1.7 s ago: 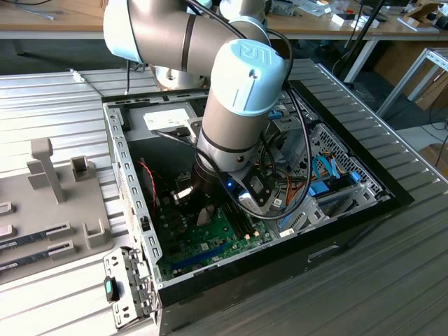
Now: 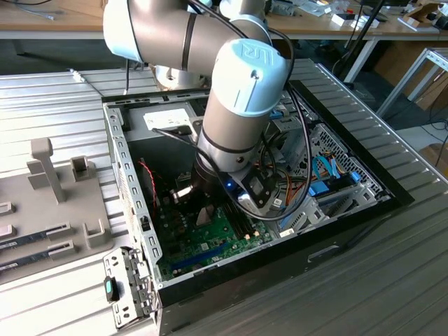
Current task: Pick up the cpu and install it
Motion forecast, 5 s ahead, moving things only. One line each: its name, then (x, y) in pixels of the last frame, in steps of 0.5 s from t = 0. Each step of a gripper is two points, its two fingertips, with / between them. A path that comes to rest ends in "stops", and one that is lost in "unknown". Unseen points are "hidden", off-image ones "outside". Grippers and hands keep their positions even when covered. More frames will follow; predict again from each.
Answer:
gripper: (210, 213)/(195, 217) (210, 214)/(195, 218) (209, 214)/(194, 218) (209, 215)/(194, 219) (209, 215)/(194, 219) (210, 214)/(195, 218) (210, 212)/(195, 216) (209, 208)/(208, 208) (213, 201)/(213, 201) (224, 196)/(224, 196) (224, 196)/(224, 196)

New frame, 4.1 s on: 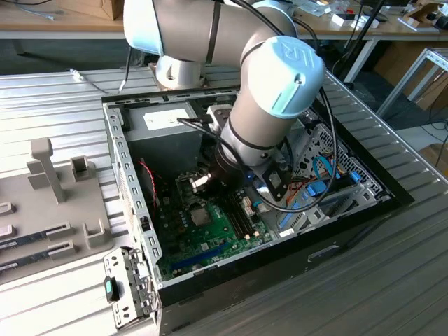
gripper: (215, 199)/(215, 199) (224, 196)/(224, 196) (224, 196)/(224, 196) (224, 196)/(224, 196) (223, 196)/(223, 196) (221, 193)/(221, 194) (219, 192)/(219, 192) (219, 190)/(218, 190) (216, 183)/(216, 183) (215, 179)/(215, 180) (214, 177)/(213, 177)

